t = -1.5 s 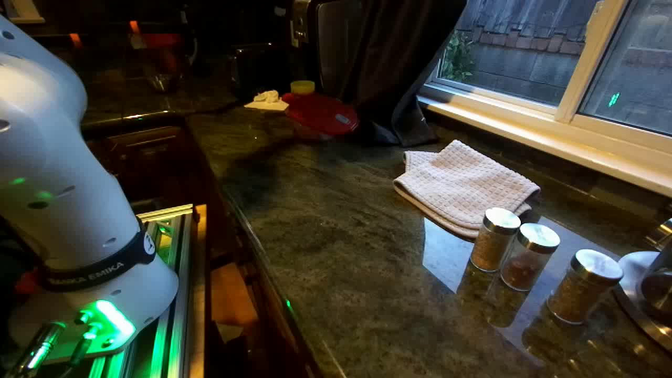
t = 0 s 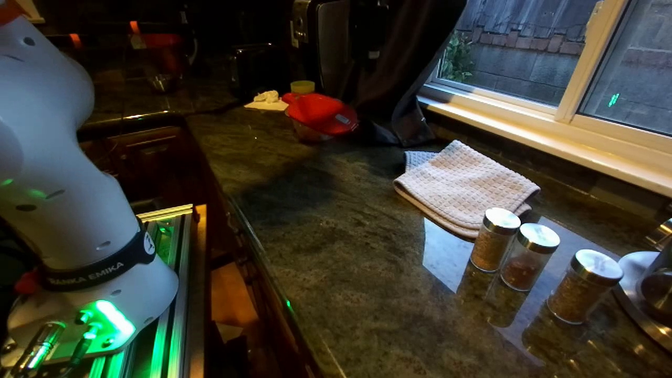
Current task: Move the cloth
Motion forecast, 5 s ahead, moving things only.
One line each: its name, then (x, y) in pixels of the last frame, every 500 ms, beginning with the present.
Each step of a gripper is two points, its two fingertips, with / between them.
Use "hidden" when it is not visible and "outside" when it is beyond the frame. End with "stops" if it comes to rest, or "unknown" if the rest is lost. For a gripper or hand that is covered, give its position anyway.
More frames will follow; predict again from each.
white waffle cloth: (465, 189) (465, 189) (465, 189) (465, 189) (466, 189) (467, 190) (460, 185) (430, 165) (400, 145) (374, 133) (381, 132)
gripper: (370, 70)/(357, 60) (416, 111)/(393, 103) (431, 122)/(405, 113) (453, 135)/(425, 126) (459, 151)/(430, 143) (472, 160)/(452, 156) (472, 160)/(459, 158) (454, 135)/(453, 135) (421, 101)/(420, 101) (387, 74)/(386, 74) (390, 63)/(389, 62)

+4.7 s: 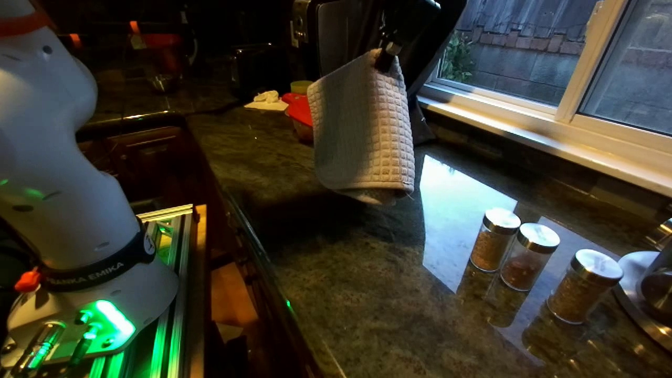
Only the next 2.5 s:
white waffle cloth: (363, 129) (396, 135) (429, 141) (433, 159) (432, 178) (427, 181)
gripper: (383, 71)/(382, 71) (405, 45)/(404, 45) (446, 74)/(445, 74) (414, 128)/(413, 127) (401, 158)/(394, 154) (390, 120)/(366, 107)

